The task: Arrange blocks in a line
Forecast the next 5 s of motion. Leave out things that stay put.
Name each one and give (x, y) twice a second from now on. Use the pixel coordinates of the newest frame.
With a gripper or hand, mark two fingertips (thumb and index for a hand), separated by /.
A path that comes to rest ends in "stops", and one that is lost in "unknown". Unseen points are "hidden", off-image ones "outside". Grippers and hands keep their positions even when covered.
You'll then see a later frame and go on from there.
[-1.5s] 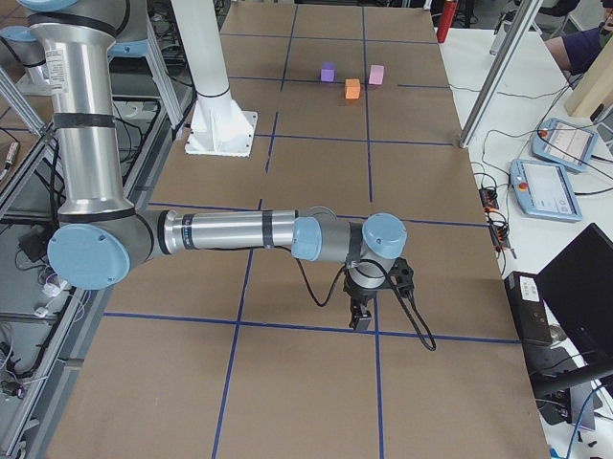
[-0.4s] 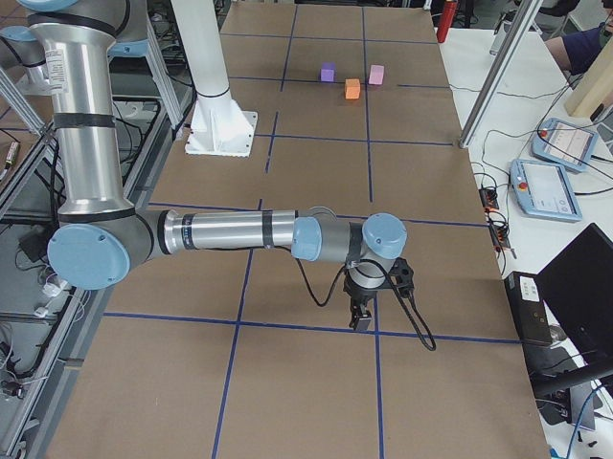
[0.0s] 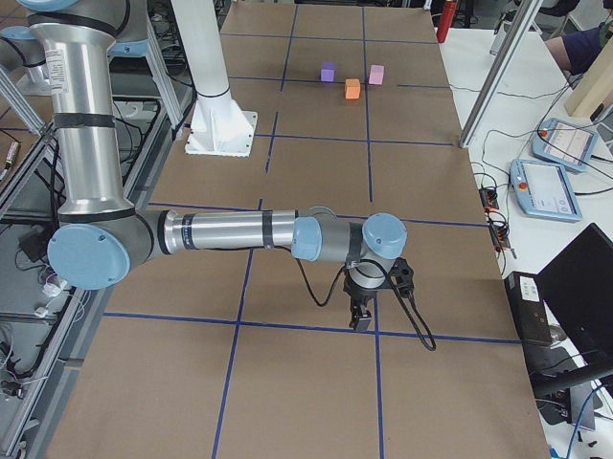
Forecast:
left gripper: outside outside outside (357, 46)/(358, 41) (355, 67)/(356, 62) (355, 75)/(354, 69) (355, 82)/(353, 76) (355, 89)/(352, 82) stops

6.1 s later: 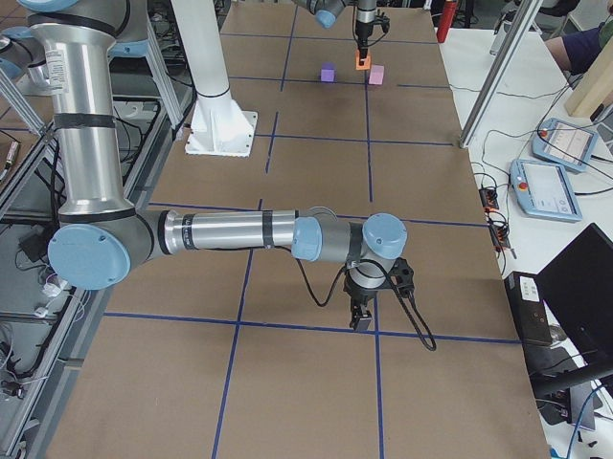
orange block: (363, 60) (360, 63) (358, 65) (355, 67) (353, 70) stops
left gripper: (362, 65)/(363, 59) (359, 67)/(361, 62) (356, 70)/(358, 64) (353, 72)/(356, 66) (352, 75)/(355, 69) (351, 76)/(354, 71) (351, 77)/(354, 72) (351, 76)/(354, 71) (351, 75)/(354, 70) (352, 70)/(355, 64) (356, 52)/(358, 47)

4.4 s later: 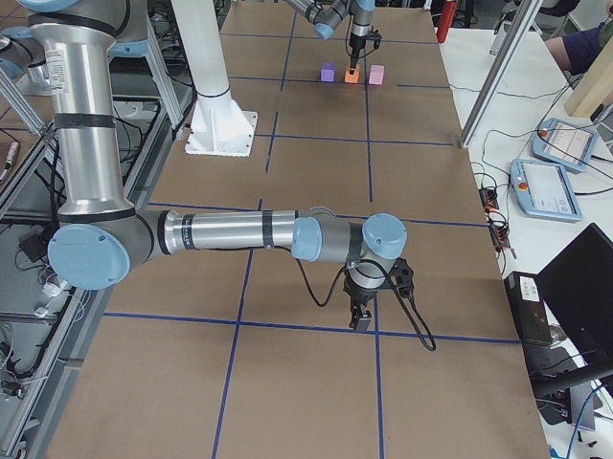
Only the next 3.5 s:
left gripper: (351, 75)/(354, 69) (355, 57)/(357, 51) (359, 39)/(360, 34) (361, 28)/(362, 23) outside outside outside outside
human hand: outside outside outside outside outside outside (589, 48)/(584, 54) (583, 57)/(578, 66)

